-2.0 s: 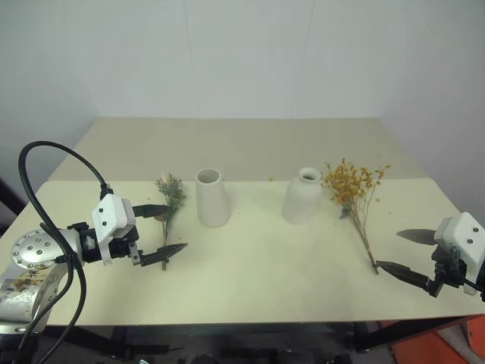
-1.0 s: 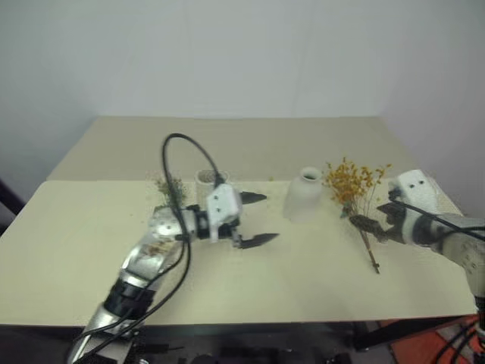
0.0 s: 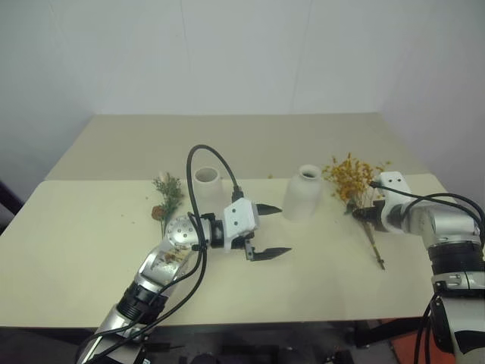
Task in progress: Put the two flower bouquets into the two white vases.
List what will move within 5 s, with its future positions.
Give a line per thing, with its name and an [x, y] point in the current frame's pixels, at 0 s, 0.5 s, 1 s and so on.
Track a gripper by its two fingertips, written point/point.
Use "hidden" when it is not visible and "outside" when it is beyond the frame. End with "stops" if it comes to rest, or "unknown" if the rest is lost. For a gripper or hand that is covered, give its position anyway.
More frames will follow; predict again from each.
yellow flower bouquet: [358, 202] [364, 195] [414, 59] [371, 62] [360, 71] [348, 91] [321, 115] [302, 133] [306, 138] [305, 140] [310, 139]
left gripper: [283, 210]/[292, 249] [282, 210]/[291, 249] [272, 182]/[286, 218] [260, 179]/[278, 211] [256, 182]/[274, 213] [255, 183]/[274, 214] [257, 183]/[275, 214] [260, 179]/[279, 210] [249, 185]/[269, 215] [218, 206]/[238, 236] [175, 222]/[203, 237]
right gripper: [358, 212]/[352, 214] [361, 206]/[356, 208] [396, 85]/[390, 84] [346, 87]/[340, 87] [333, 98]/[328, 99] [325, 118]/[320, 120] [318, 137]/[302, 141] [336, 147]/[302, 154] [341, 166]/[312, 180] [311, 199]/[295, 233] [282, 215]/[276, 253]

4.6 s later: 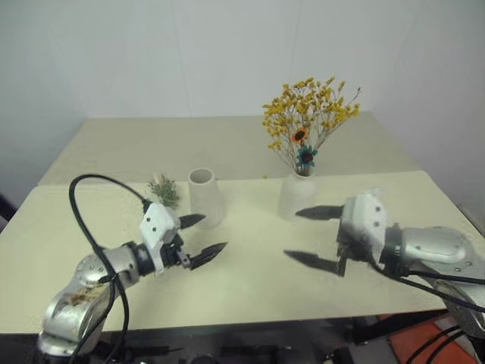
green flower bouquet: [161, 217] [164, 215] [167, 214] [168, 213] [162, 199] [139, 154] [161, 121] [182, 87] [200, 67] [206, 94] [209, 122]
left gripper: [206, 216]/[228, 243] [168, 223]/[197, 235] [140, 228]/[170, 228] [153, 224]/[166, 224] [154, 208]/[159, 208] [139, 168]/[144, 168] [159, 143]/[164, 145] [180, 119]/[184, 123] [197, 106]/[201, 110] [202, 129]/[206, 133] [200, 141]/[207, 149]
right gripper: [295, 213]/[283, 251] [279, 215]/[274, 253] [267, 217]/[267, 255] [268, 216]/[266, 253] [269, 216]/[266, 252] [271, 215]/[268, 250] [278, 206]/[268, 240] [284, 198]/[269, 230] [288, 191]/[269, 222] [284, 191]/[264, 222] [279, 192]/[259, 222]

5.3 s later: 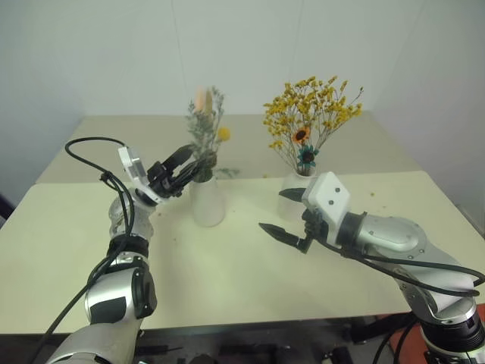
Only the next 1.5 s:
left gripper: [194, 145]/[206, 159] [173, 157]/[189, 180] [165, 187]/[180, 221] [160, 199]/[174, 236]
right gripper: [278, 193]/[258, 223] [277, 193]/[258, 224] [340, 204]/[318, 233] [377, 211]/[355, 240]

